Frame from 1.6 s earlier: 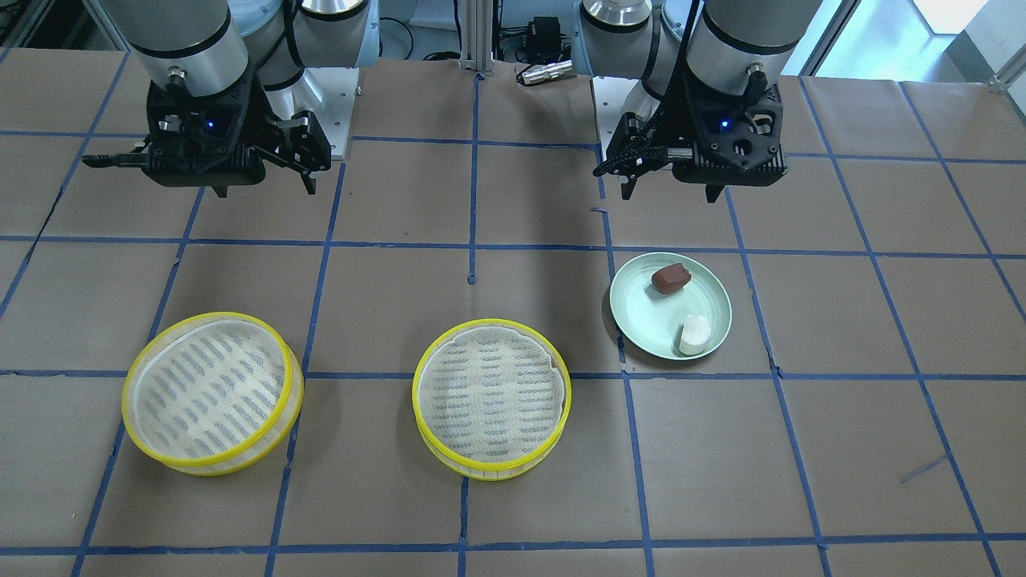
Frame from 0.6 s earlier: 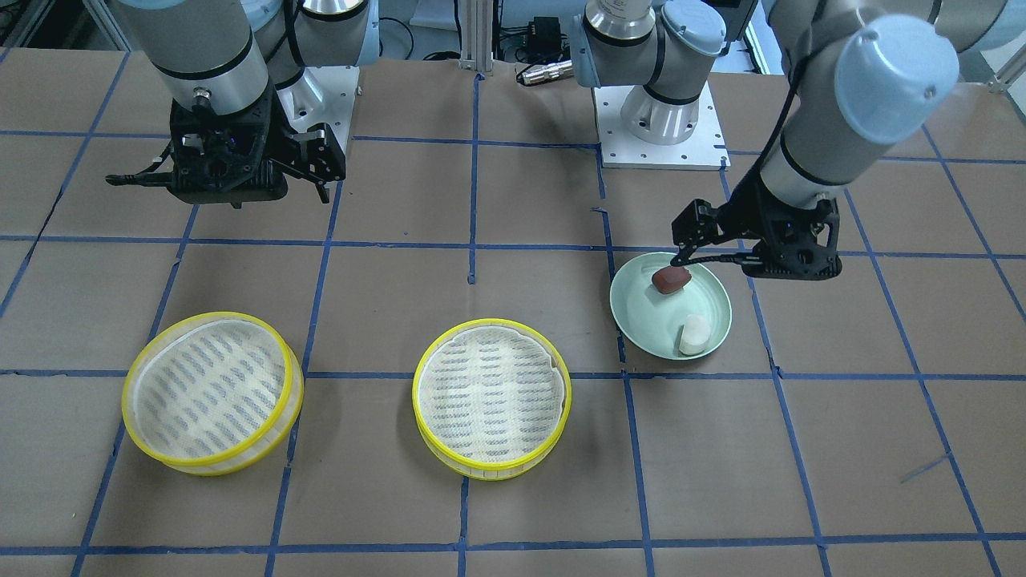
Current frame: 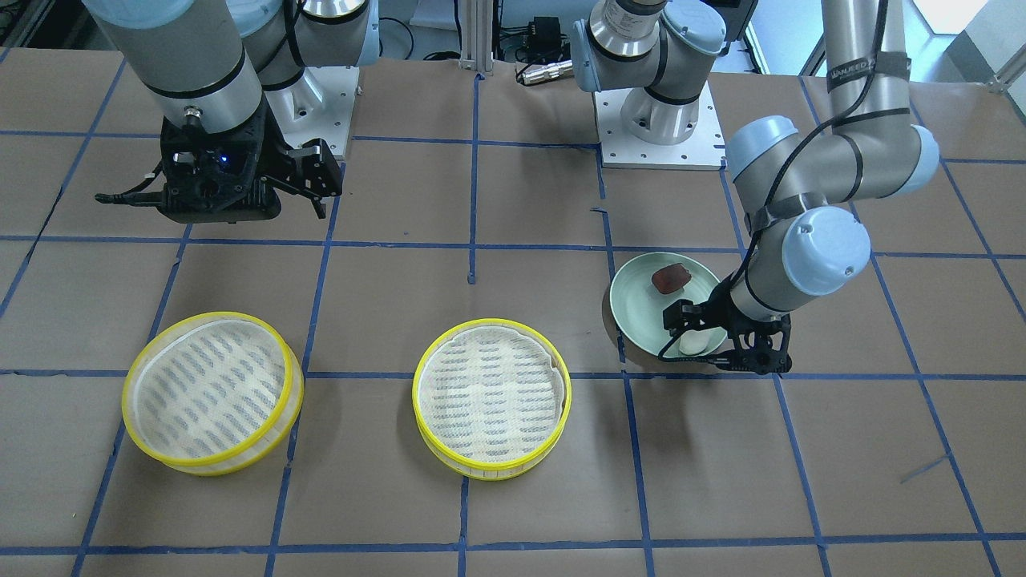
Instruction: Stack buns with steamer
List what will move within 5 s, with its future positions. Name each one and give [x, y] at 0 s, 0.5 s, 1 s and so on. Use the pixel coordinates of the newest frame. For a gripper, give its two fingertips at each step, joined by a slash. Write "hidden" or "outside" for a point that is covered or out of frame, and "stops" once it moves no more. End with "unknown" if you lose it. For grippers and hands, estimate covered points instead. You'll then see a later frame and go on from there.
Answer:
white bun: [694, 337] [697, 332] [699, 328] [695, 331] [618, 360] [508, 387] [499, 386] stops
robot's left gripper: [725, 329]/[672, 327] [711, 339]/[675, 337] [697, 331]/[691, 330] [707, 338]/[701, 338] [610, 349]/[601, 350] [523, 351]/[499, 355] [537, 349]/[489, 354] [631, 316]/[576, 317] [671, 276]/[623, 274] [680, 265]/[637, 263] [668, 274]/[658, 273]
robot's right gripper: [319, 212]/[238, 217] [309, 219]/[227, 223] [308, 228]/[227, 231] [306, 245]/[225, 246] [297, 250]/[215, 255] [178, 268]/[92, 271] [83, 333]/outside [116, 388]/[42, 395] [161, 398]/[99, 401] [147, 400]/[124, 402] [124, 402]/[118, 402]

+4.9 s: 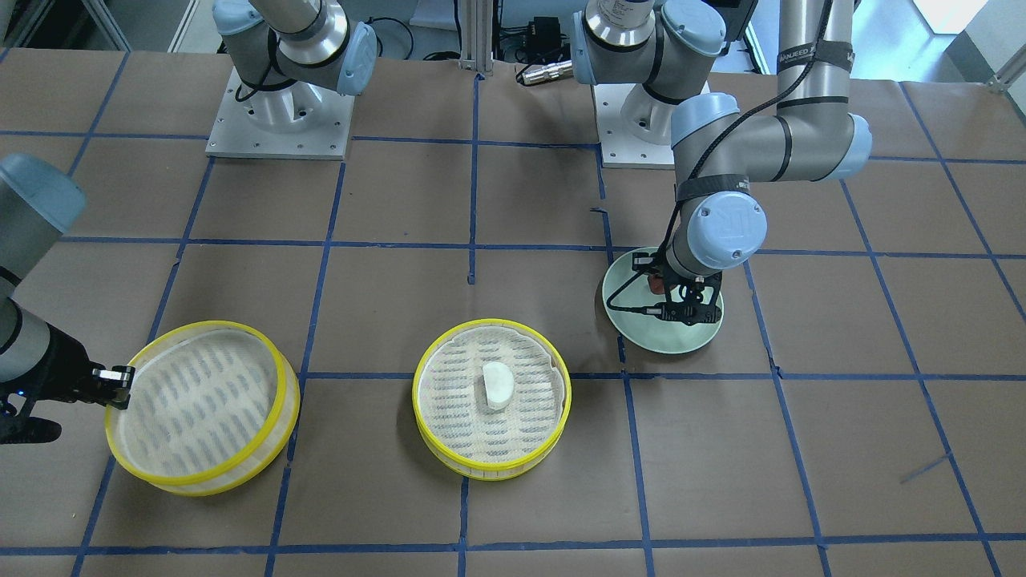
brown bun: [664, 280] [669, 264] [674, 248] [682, 221] [685, 211] [688, 201] [689, 197] [689, 197] [664, 221] [594, 286] [524, 350]
yellow-rimmed steamer tray: [202, 406] [281, 408] [359, 411] [431, 410] [456, 396] [481, 383] [491, 379] stops
robot's left gripper: [669, 272]/[655, 271] [677, 282]/[672, 282] [677, 245]/[672, 245] [688, 204]/[683, 204] [693, 185]/[688, 184] [693, 182]/[688, 181] [693, 182]/[688, 181] [693, 182]/[688, 181] [692, 183]/[687, 183] [633, 255]/[628, 255] [511, 346]/[507, 346]
robot's right gripper: [126, 402]/[119, 402] [168, 400]/[162, 399] [282, 385]/[276, 384] [365, 376]/[359, 374] [417, 362]/[411, 360] [418, 351]/[413, 349] [421, 351]/[414, 348] [395, 366]/[343, 352] [257, 288]/[179, 279] [212, 172]/[126, 166] [250, 160]/[165, 163]

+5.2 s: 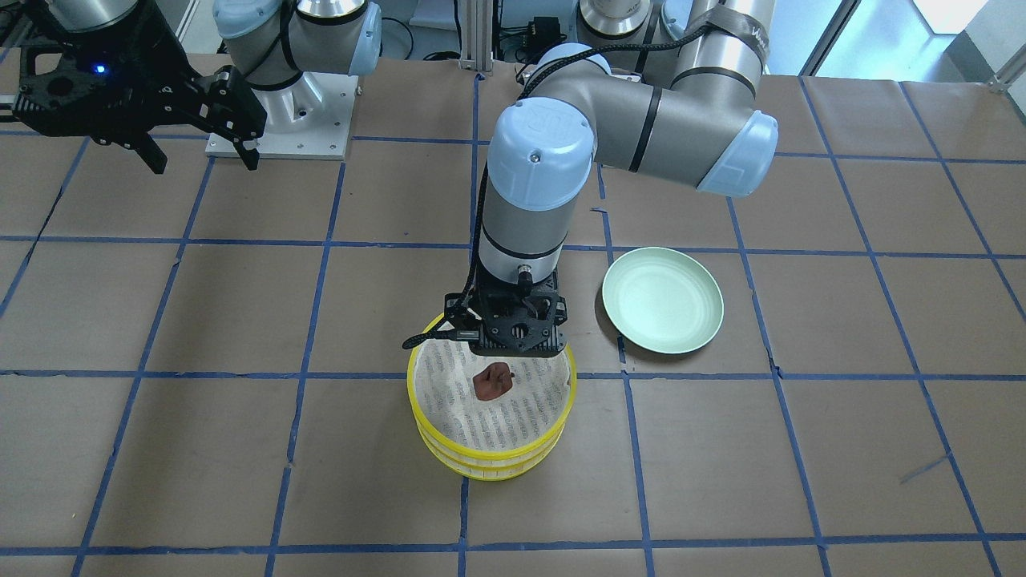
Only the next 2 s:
brown bun: [492, 380] [499, 425] stops
robot's left gripper: [504, 348]/[491, 347] [566, 294]/[495, 291] [665, 206]/[590, 203] [687, 192]/[613, 185] [689, 192]/[615, 185]
robot's right gripper: [252, 166]/[167, 169] [260, 177]/[173, 183] [271, 177]/[184, 185] stops

